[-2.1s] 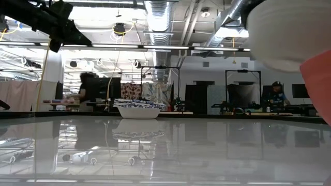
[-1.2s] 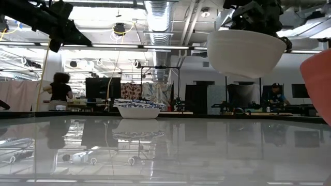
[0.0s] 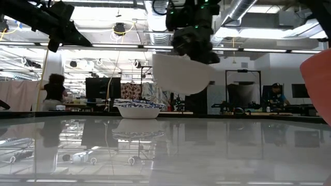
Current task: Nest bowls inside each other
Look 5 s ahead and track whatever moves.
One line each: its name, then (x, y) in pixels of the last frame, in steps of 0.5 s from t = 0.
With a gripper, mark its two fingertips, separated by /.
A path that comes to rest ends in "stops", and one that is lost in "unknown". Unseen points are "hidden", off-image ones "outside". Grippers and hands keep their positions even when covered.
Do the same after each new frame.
white plastic bowl: (183, 73) (166, 71) (150, 68) (139, 71) (133, 79) (139, 87) (143, 94) (144, 97) (145, 98) stops
robot's right gripper: (197, 79)/(198, 79) (181, 80)/(181, 80) (160, 76)/(161, 76) (155, 76)/(155, 76) (147, 87)/(147, 87) (154, 92)/(155, 93) (156, 98)/(157, 98) (159, 101)/(159, 101) (160, 102)/(161, 102) (157, 100)/(159, 101) (155, 100)/(159, 101)

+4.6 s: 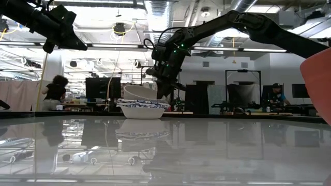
robot's left gripper: (87, 49)/(87, 49) (87, 49)/(87, 49) (87, 49)/(87, 49) (87, 49)/(87, 49) (88, 48)/(88, 48) (89, 48)/(89, 48) (89, 47)/(89, 47) (91, 36)/(91, 36) (69, 25)/(69, 25) (27, 9)/(27, 9) outside
robot's right gripper: (157, 100)/(159, 101) (155, 99)/(160, 101) (154, 89)/(158, 91) (152, 69)/(153, 70) (171, 71)/(171, 71) (183, 45)/(183, 46) (218, 5)/(218, 5) (277, 13)/(277, 14) (276, 18)/(276, 19) stops

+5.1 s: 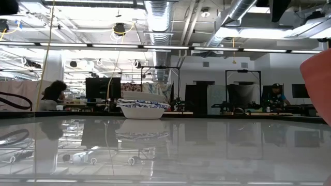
pink plastic bowl: hidden hidden hidden hidden (3, 91) (19, 98) stops
robot's left gripper: outside outside outside outside outside (73, 58)/(73, 58) (31, 64)/(31, 64) (22, 67)/(19, 62) (11, 77)/(8, 73) (7, 84)/(3, 80) outside
robot's right gripper: (277, 20)/(276, 21) (270, 22)/(270, 22) (270, 21)/(270, 22) (270, 21)/(270, 21) (267, 22)/(267, 22) (255, 27)/(255, 27) (227, 25)/(227, 26) (224, 27)/(224, 27) (222, 26)/(222, 27) stops

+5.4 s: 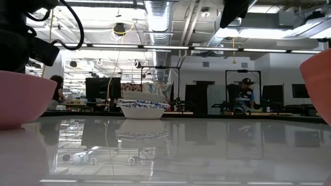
pink plastic bowl: (21, 99) (67, 91) (109, 76) (132, 56) (135, 43) (140, 32) (150, 31) (160, 29) (162, 20) (164, 16) (164, 14)
robot's left gripper: outside (46, 98)/(46, 98) (105, 75)/(105, 75) (119, 62)/(119, 62) (127, 45)/(127, 45) (124, 32)/(124, 32) (131, 30)/(131, 30) (145, 27)/(145, 27) (146, 18)/(146, 18) (148, 15)/(148, 15) (150, 16)/(151, 16)
robot's right gripper: (222, 26)/(222, 27) (207, 31)/(207, 31) (202, 39)/(202, 39) (191, 47)/(191, 47) (174, 30)/(175, 30) (166, 9)/(169, 10) (161, 1)/(168, 5) (170, 5)/(178, 5) (173, 11)/(181, 12) (176, 14)/(182, 15) (181, 15)/(181, 15)

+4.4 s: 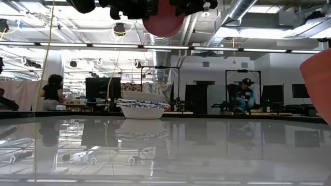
pink plastic bowl: (163, 16) (164, 15) (165, 13) (165, 12) (166, 14) (171, 23) (182, 41) (174, 43) (152, 53) (144, 70) (146, 77)
robot's left gripper: (147, 15)/(147, 15) (150, 16)/(150, 16) (150, 14)/(155, 15) (147, 10)/(153, 11) (145, 12)/(151, 13) (142, 19)/(147, 20) (119, 26)/(123, 24) (102, 41)/(106, 38) (91, 51)/(95, 49) (86, 54)/(91, 52) (85, 55)/(90, 53)
robot's right gripper: (175, 14)/(183, 15) (181, 15)/(181, 15) (180, 16)/(180, 16) (180, 14)/(180, 15) (179, 18)/(180, 18) (184, 25)/(185, 25) (194, 45)/(194, 46) (185, 55)/(186, 55) (162, 65)/(162, 66) (152, 77)/(152, 78) (156, 82)/(157, 83)

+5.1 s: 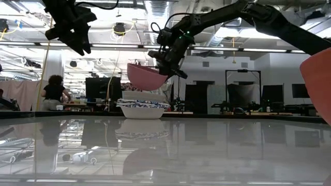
pink plastic bowl: (147, 78) (143, 85) (145, 89) (145, 94) stops
robot's right gripper: (156, 83)/(156, 83) (153, 94)/(154, 94) (156, 95)/(156, 95) (156, 101)/(156, 101) (152, 101)/(155, 103) (148, 96)/(155, 100) (149, 88)/(155, 92) (148, 87)/(154, 91) (152, 79)/(157, 83) (155, 67)/(155, 67) (154, 75)/(154, 75)

